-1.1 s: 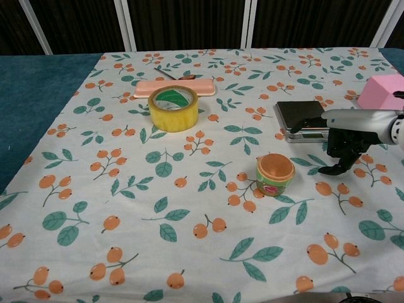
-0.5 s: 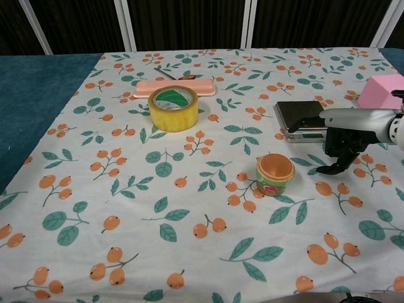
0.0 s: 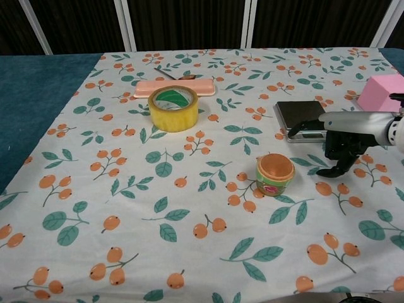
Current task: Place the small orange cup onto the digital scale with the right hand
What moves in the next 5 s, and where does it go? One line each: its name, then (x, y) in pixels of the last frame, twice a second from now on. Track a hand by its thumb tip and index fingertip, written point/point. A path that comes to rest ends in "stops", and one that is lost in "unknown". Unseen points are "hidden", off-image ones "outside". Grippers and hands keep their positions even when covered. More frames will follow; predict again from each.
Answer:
small orange cup with green label: (275, 175) (275, 175) (275, 175) (275, 175) (275, 175) (275, 175) (275, 175) (276, 175) (283, 160) (298, 121) (316, 106)
five-fingered robot hand: (317, 173)/(289, 135) (317, 173)/(289, 136) (318, 174)/(290, 137) (319, 173)/(291, 138) (321, 168)/(294, 134) (327, 162)/(298, 117) (312, 186)/(272, 128) (286, 195)/(249, 142) (280, 174)/(254, 138) (293, 131)/(280, 109) (311, 114)/(301, 95)

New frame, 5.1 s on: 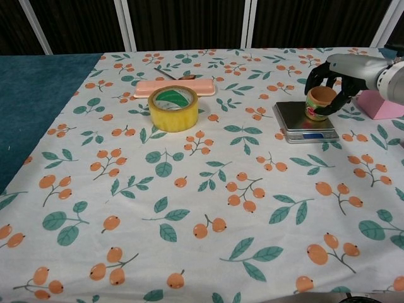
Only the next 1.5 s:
small orange cup with green label: (320, 104) (312, 102) stops
five-fingered robot hand: (315, 111)/(306, 93) (307, 110)/(297, 88) (313, 109)/(298, 66) (332, 89)/(318, 33)

